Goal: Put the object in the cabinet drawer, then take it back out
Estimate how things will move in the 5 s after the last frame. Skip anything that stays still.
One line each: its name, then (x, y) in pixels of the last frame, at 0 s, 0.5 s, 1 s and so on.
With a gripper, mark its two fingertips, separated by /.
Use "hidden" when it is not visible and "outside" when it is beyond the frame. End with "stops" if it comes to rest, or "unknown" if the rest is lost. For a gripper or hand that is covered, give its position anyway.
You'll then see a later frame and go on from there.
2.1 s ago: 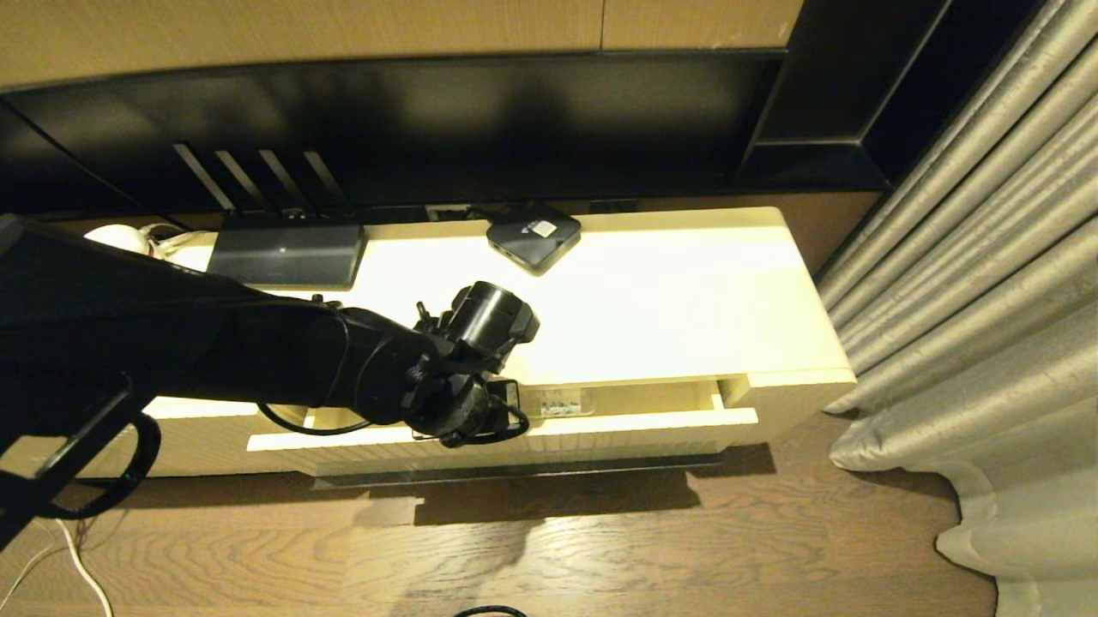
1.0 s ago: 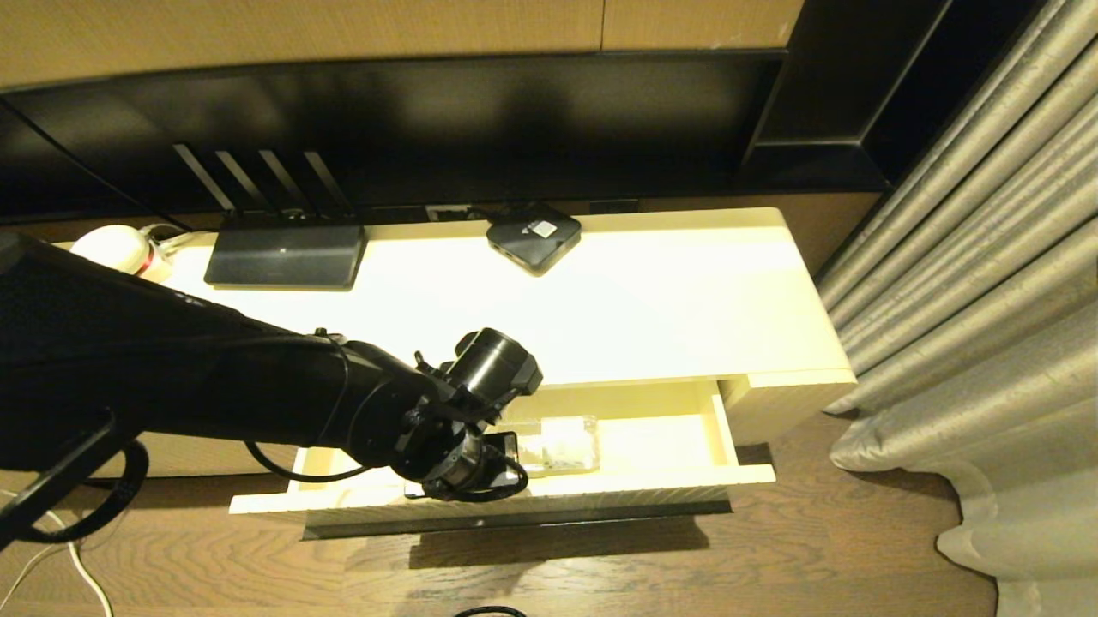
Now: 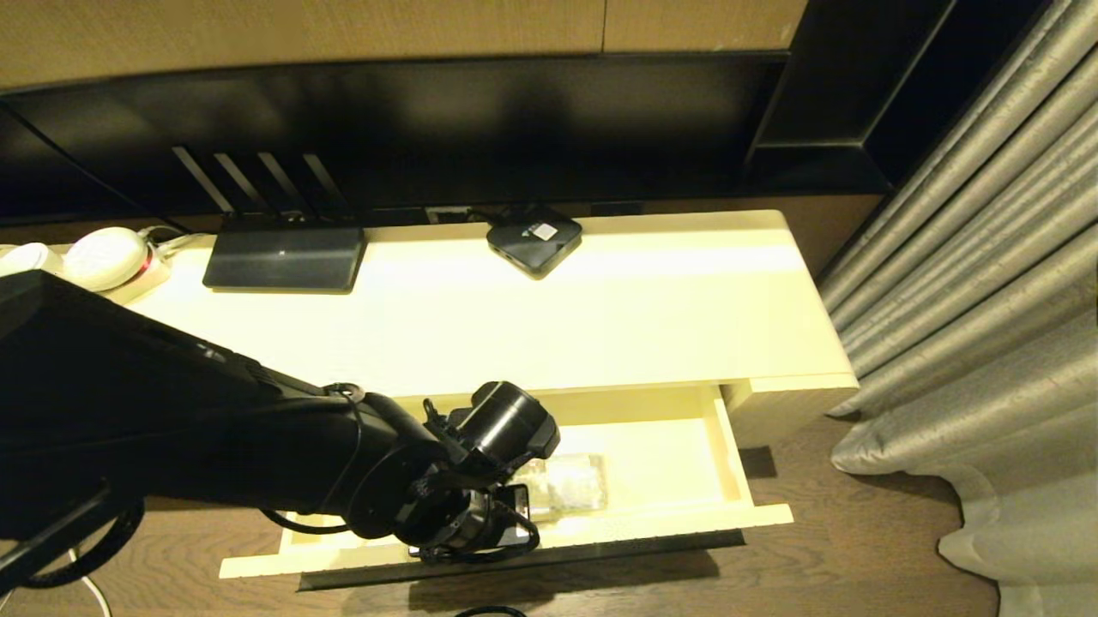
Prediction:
robot's left gripper: (489, 550)/(491, 550) (492, 556)/(494, 556) (503, 504)/(505, 503) (484, 435)/(486, 435) (446, 395)/(447, 396) (399, 447)/(400, 449) (436, 524)/(436, 527) (464, 510)/(464, 512) (475, 485)/(475, 487) (484, 466)/(484, 468) (491, 455)/(491, 456)

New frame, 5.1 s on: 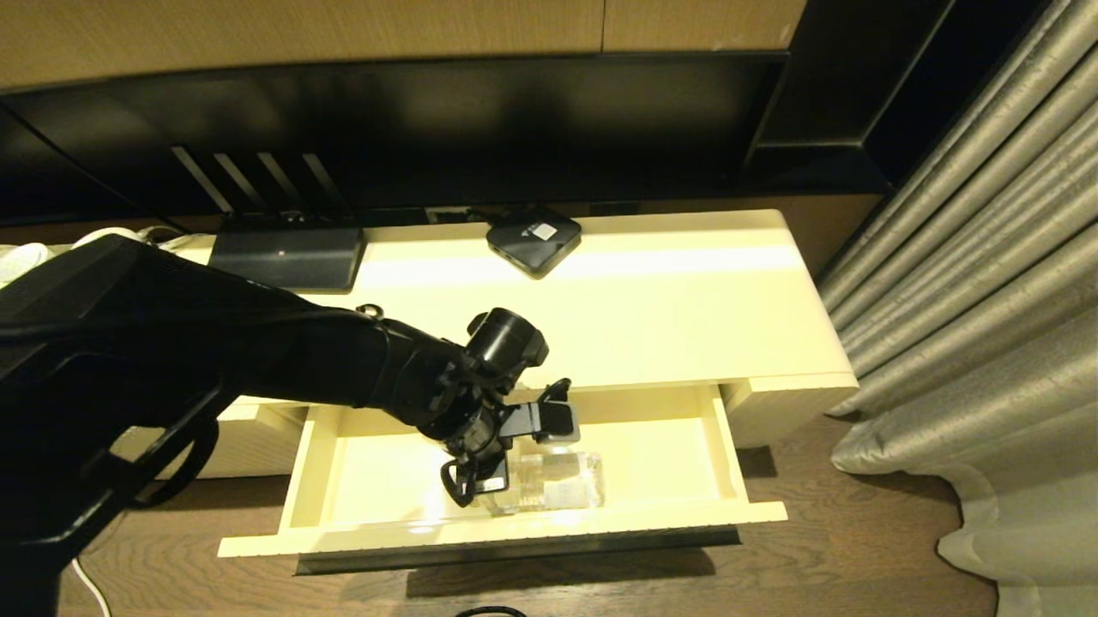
robot's left gripper: (491, 454)/(492, 456) (497, 435)/(498, 456) (494, 414)/(498, 473) (489, 410)/(492, 485) (493, 403)/(496, 482) (505, 400)/(510, 477) (517, 405)/(521, 480) (517, 410)/(519, 484) (517, 416)/(518, 491) stops

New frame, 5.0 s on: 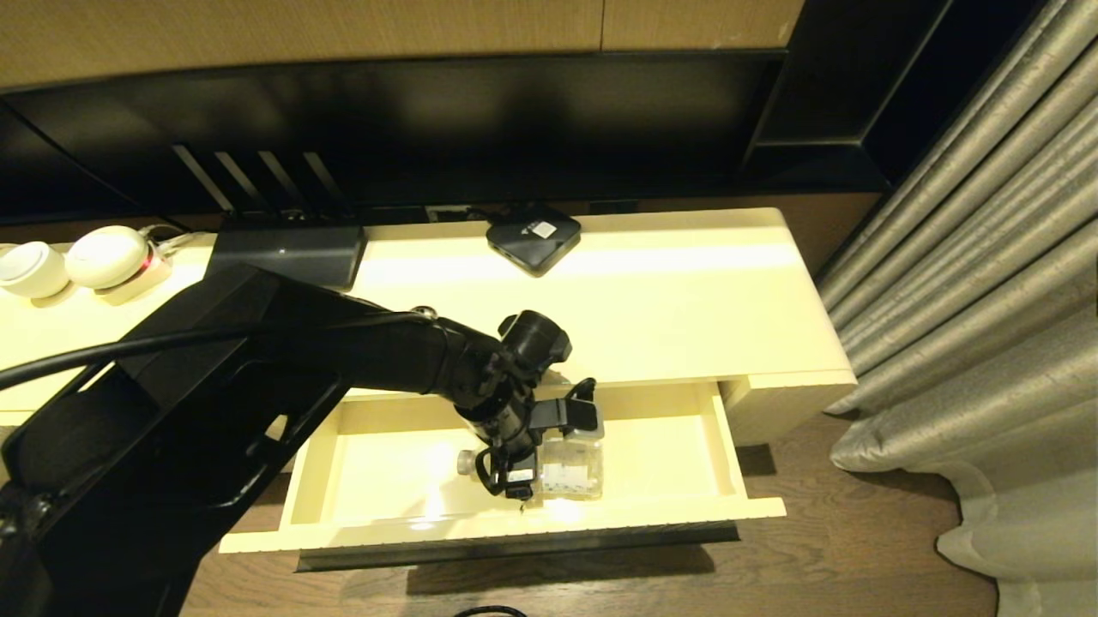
clear plastic water bottle: (535, 466) (536, 461) (538, 458) (534, 446) (529, 434) (519, 418) (502, 398) (482, 364) (462, 330) (461, 316) (461, 306)
robot's left gripper: (523, 418)/(524, 492) (524, 419)/(525, 494) (526, 432)/(527, 473) (526, 434)/(528, 470) (522, 422)/(524, 459) (505, 392)/(507, 432) (488, 373)/(491, 416) (447, 329)/(451, 376) (430, 295)/(439, 337) (439, 290)/(451, 326) (442, 287)/(454, 322)

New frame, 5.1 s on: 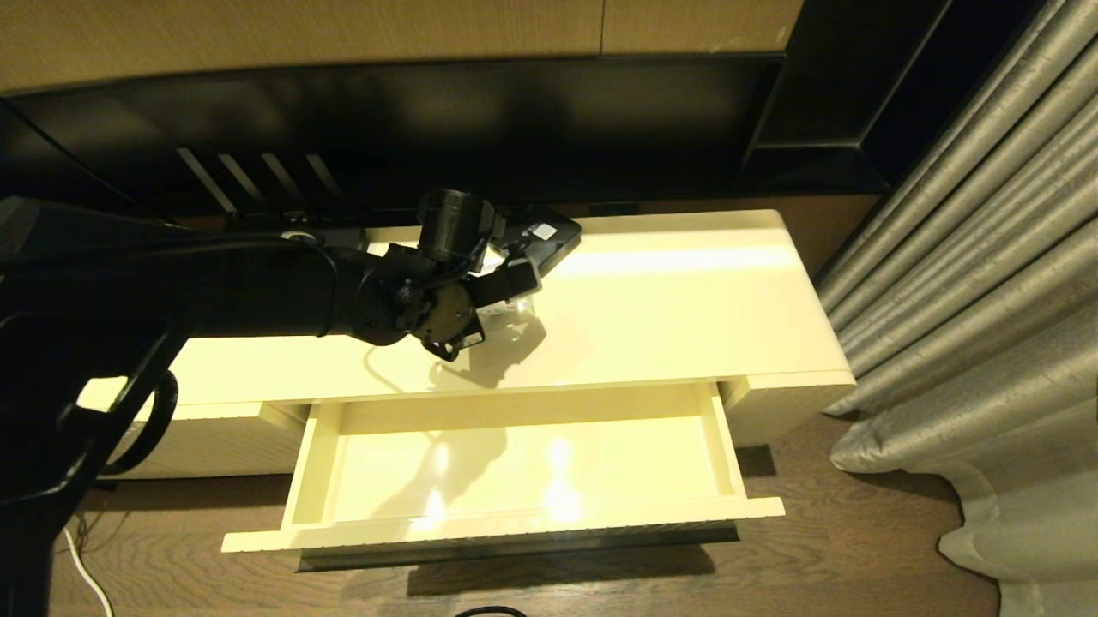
robot's left gripper: (442, 287)/(454, 322) (437, 276)/(453, 325) (435, 262)/(457, 325) (431, 248)/(457, 317) (419, 232)/(448, 308) (424, 223)/(453, 305) (420, 227)/(443, 295) (380, 332)/(380, 334) (343, 435)/(344, 437) (327, 561)/(328, 563) outside

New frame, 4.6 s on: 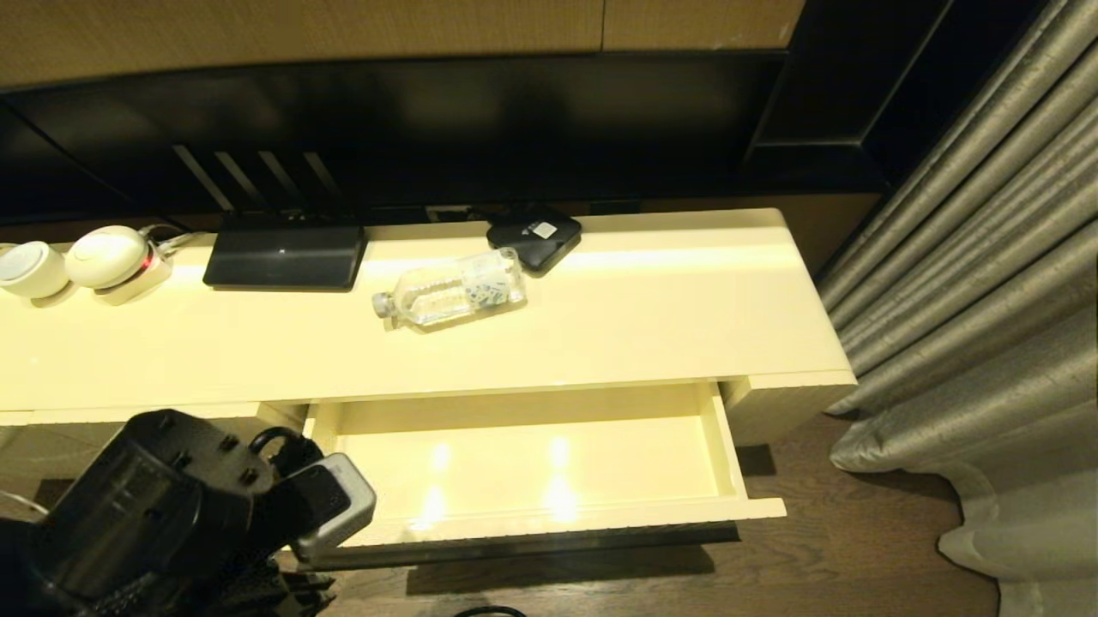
cream drawer with black handle: (508, 470) (508, 470) (508, 470) (508, 470) (508, 470) (508, 470) (509, 451) (510, 428) (512, 402) (514, 380) (515, 373)
robot's left gripper: (320, 586)/(321, 588) outside outside outside (414, 608)/(416, 608) (421, 568)/(423, 568) (432, 525)/(434, 525) (432, 497)/(434, 497) (439, 460)/(441, 460) (448, 430)/(449, 430) (454, 418)/(456, 418)

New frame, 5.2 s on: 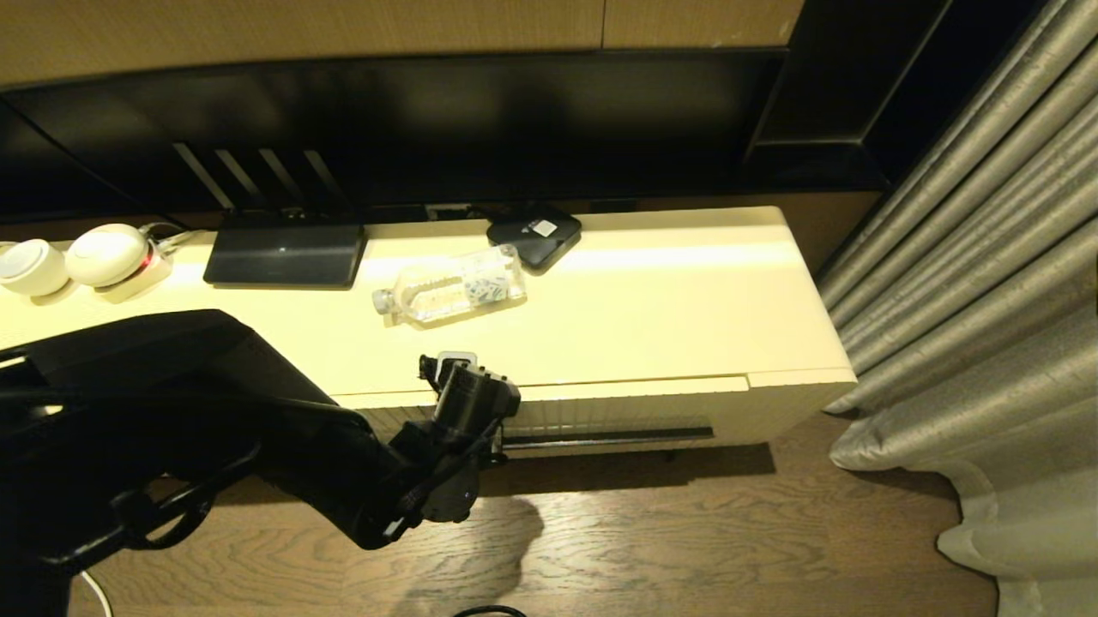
clear plastic water bottle: (453, 290) (453, 290) (453, 290) (453, 290) (453, 290) (453, 290) (452, 298) (452, 308) stops
cream drawer with black handle: (515, 372) (515, 372) (515, 372) (515, 372) (515, 372) (515, 372) (515, 382) (515, 393) stops
robot's left gripper: (452, 418)/(453, 418) (413, 419)/(415, 420) (286, 488)/(288, 489) (151, 540)/(154, 541) outside outside outside outside outside stops

